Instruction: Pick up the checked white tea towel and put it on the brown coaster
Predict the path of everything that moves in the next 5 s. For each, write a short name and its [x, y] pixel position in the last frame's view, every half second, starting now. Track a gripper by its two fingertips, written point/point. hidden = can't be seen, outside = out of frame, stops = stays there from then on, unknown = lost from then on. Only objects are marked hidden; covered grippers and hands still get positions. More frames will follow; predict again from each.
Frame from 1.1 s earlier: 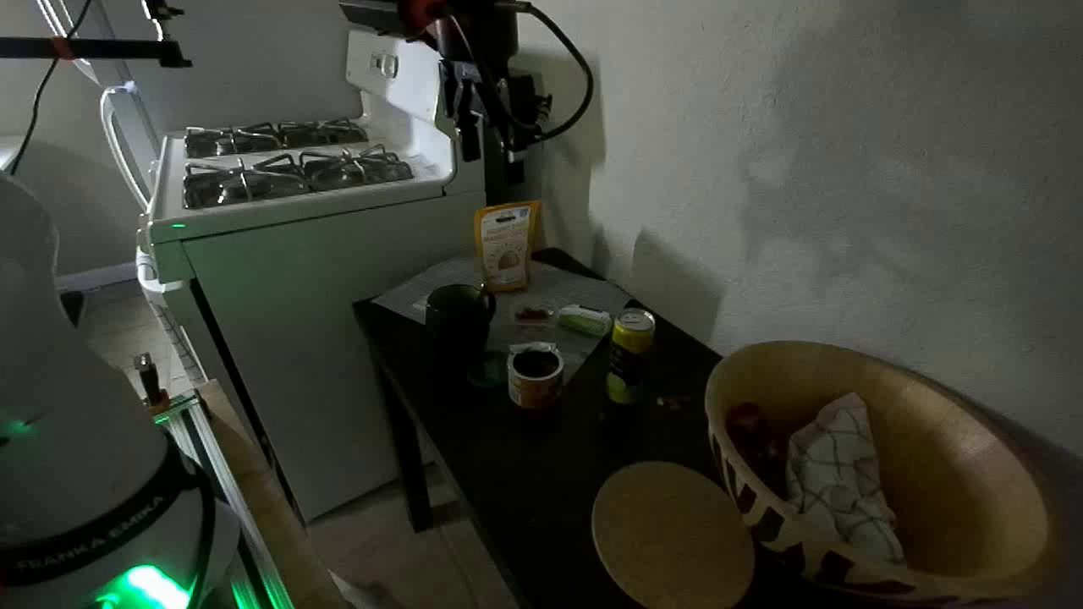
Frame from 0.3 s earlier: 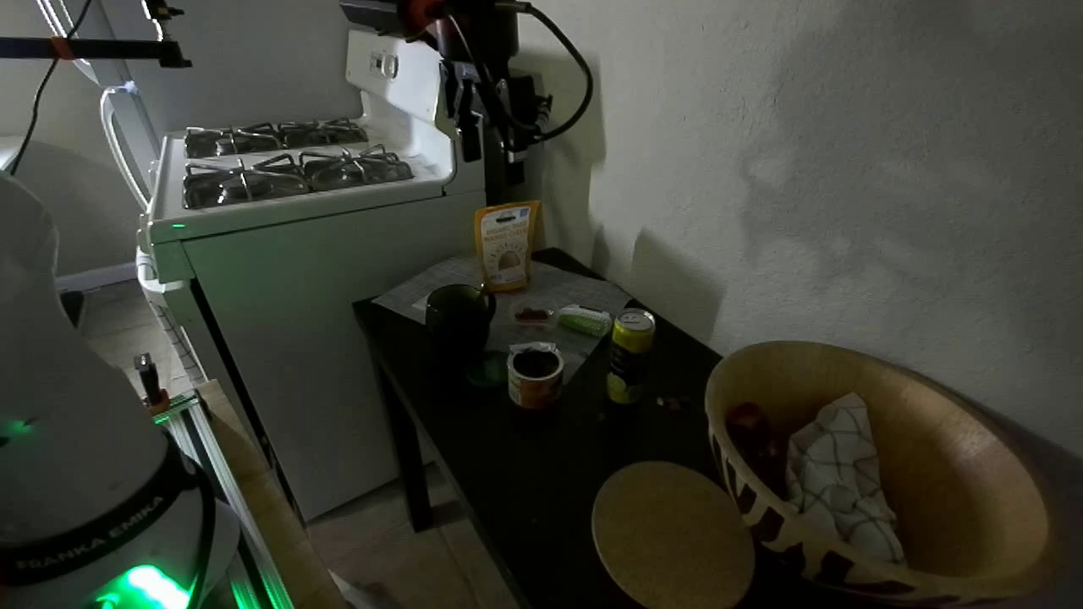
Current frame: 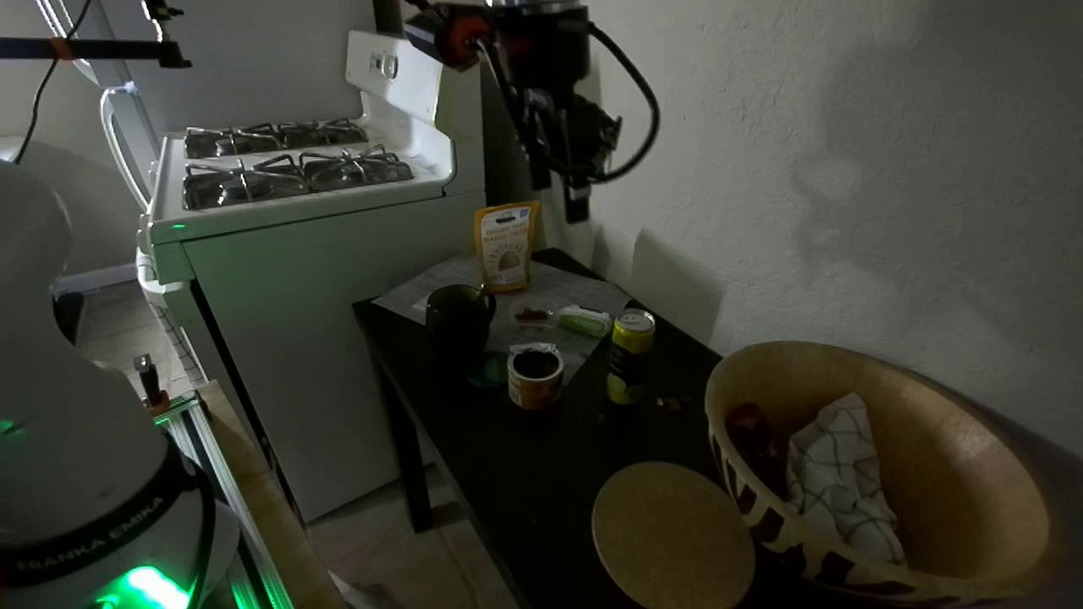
checked white tea towel: [841, 484] [841, 484] [841, 484] [841, 484] [841, 484] [841, 484] [841, 484] [842, 487] [843, 492] [873, 510] [896, 497]
gripper: [577, 219]/[542, 190] [795, 344]/[724, 291] [886, 362]/[809, 308] [913, 448]/[817, 390] [1009, 531]/[896, 474] [993, 510]/[884, 455] [914, 507]/[828, 446] [856, 488]/[780, 434] [829, 519]/[769, 469] [863, 533]/[837, 512] [895, 527]/[887, 521]

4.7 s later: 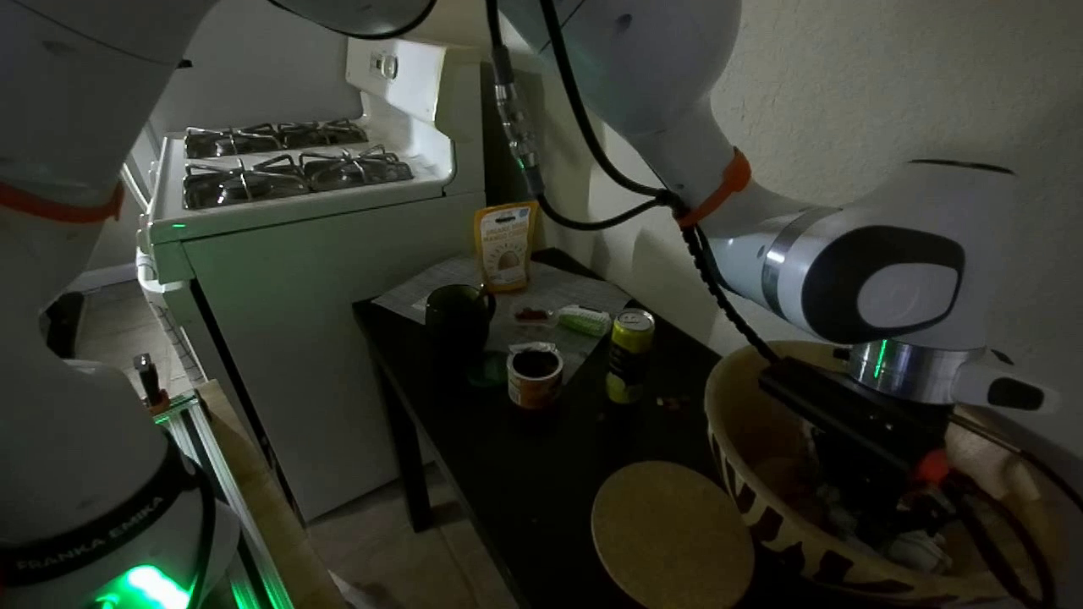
checked white tea towel: [880, 513] [898, 485] [841, 396] [729, 417] [616, 437] [515, 461] [564, 521] [594, 550] [612, 543] [641, 533] [647, 542]
gripper: [866, 543]/[856, 535] [921, 488]/[912, 482] [890, 326]/[881, 323] [793, 149]/[785, 149] [618, 148]/[613, 148] [542, 381]/[538, 377] [583, 477]/[578, 473] [632, 508]/[626, 506] [643, 487]/[637, 484] [685, 460]/[678, 460] [680, 483]/[639, 483]

